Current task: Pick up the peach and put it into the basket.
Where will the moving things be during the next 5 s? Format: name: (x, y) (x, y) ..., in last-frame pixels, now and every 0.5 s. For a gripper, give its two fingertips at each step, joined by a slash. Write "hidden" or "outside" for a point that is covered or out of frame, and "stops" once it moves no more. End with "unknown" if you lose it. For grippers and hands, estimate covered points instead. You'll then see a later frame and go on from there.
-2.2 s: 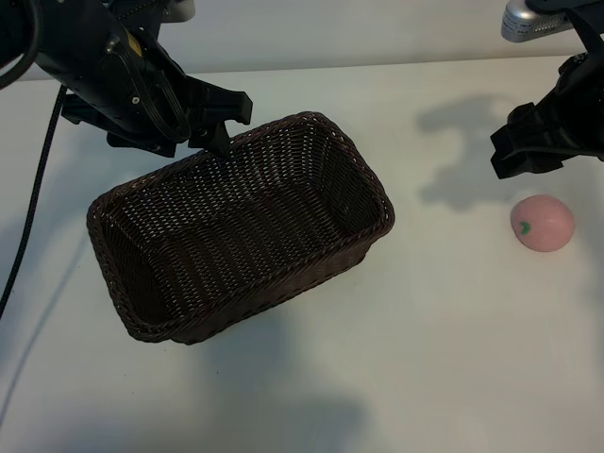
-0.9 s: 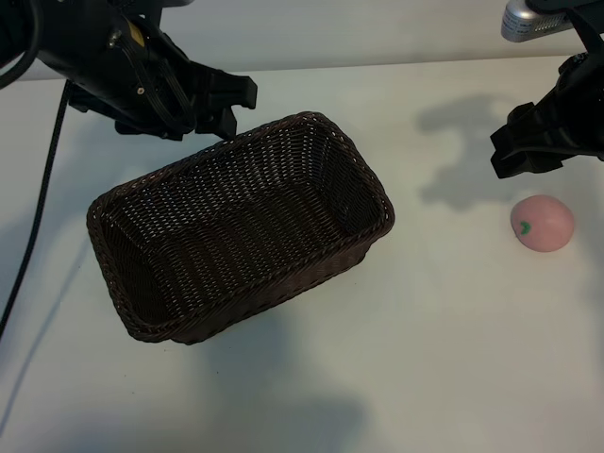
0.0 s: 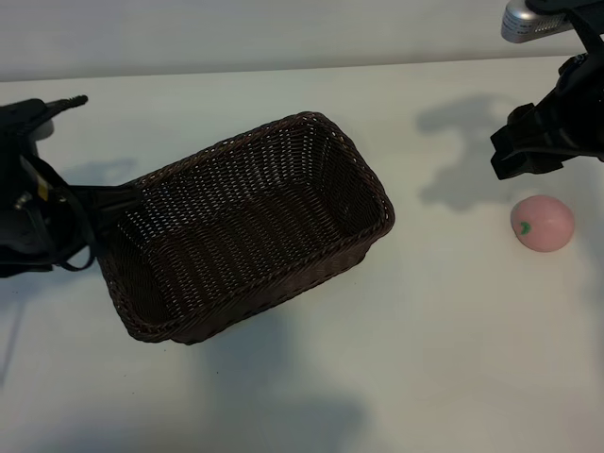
dark brown wicker basket: (241, 228) (241, 228) (241, 228) (240, 229) (239, 232) (260, 230) (279, 225) (278, 204) (296, 147) (322, 153) (333, 166)
robot's left gripper: (49, 255)/(102, 239) (93, 270)/(140, 253) (108, 273)/(151, 253) (119, 289)/(160, 270) (125, 289)/(156, 274) (140, 279)/(170, 263) (170, 257)/(192, 244) (157, 204)/(180, 192) (178, 153)/(200, 141) (220, 153)/(240, 141) (232, 178)/(251, 167)

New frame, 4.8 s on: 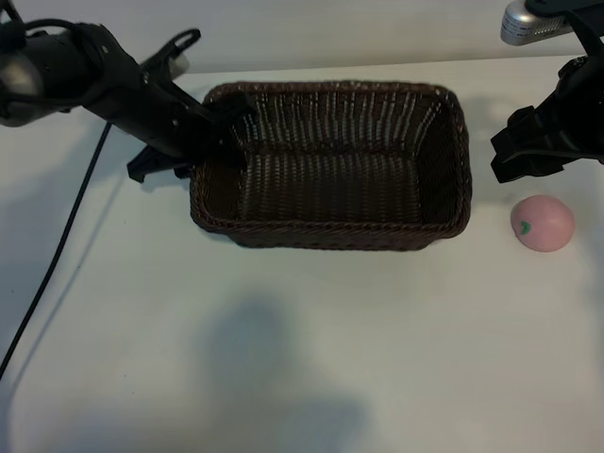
dark brown wicker basket: (331, 164) (337, 170) (338, 176) stops
robot's left gripper: (229, 171)/(248, 160) (236, 179)/(255, 169) (229, 167)/(267, 150) (172, 104)/(217, 95) (35, 47)/(91, 50) outside outside outside outside outside outside
robot's right gripper: (501, 172)/(547, 158) (501, 172)/(547, 158) (501, 172)/(547, 158) (501, 172)/(547, 158) (501, 172)/(547, 158) (501, 172)/(548, 158) (501, 172)/(548, 158) (501, 172)/(548, 158) (501, 172)/(548, 158) (524, 164)/(572, 147) (523, 163)/(571, 148)

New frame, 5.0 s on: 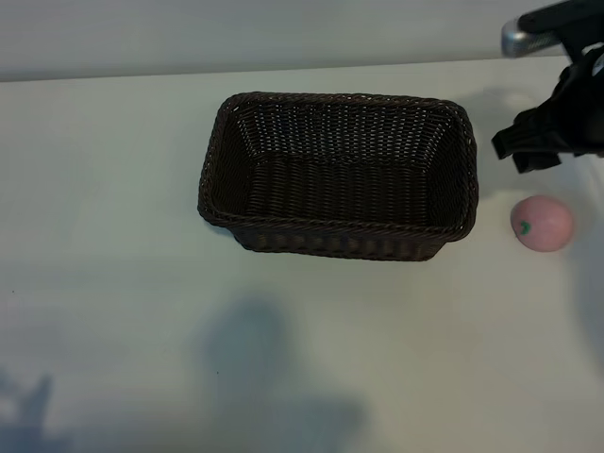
pink peach: (543, 224) (543, 224) (545, 223) (550, 220) (575, 125) (504, 122) (394, 142) (383, 178) (381, 190) (380, 197) (380, 197)
robot's right gripper: (522, 166)/(569, 152) (532, 196)/(577, 188) (531, 225)/(564, 219) (552, 218)/(556, 218) (594, 106)/(598, 105) (503, 110)/(507, 109) (392, 128)/(395, 127) (379, 177)/(383, 176) (360, 175)/(403, 160) (384, 106)/(431, 91) (595, 69)/outside

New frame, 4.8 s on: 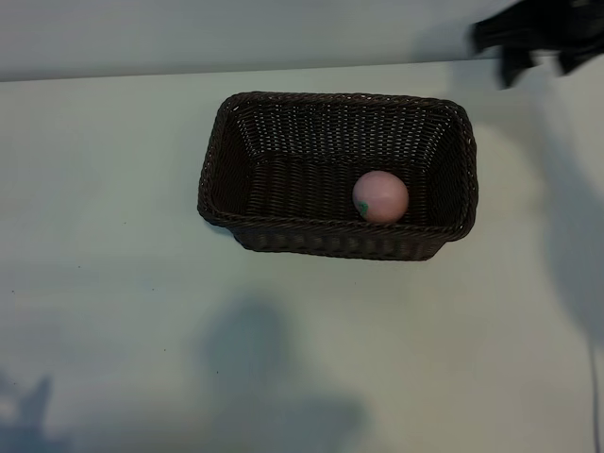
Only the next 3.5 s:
robot's right gripper: (500, 83)/(551, 72) outside outside outside outside outside outside outside

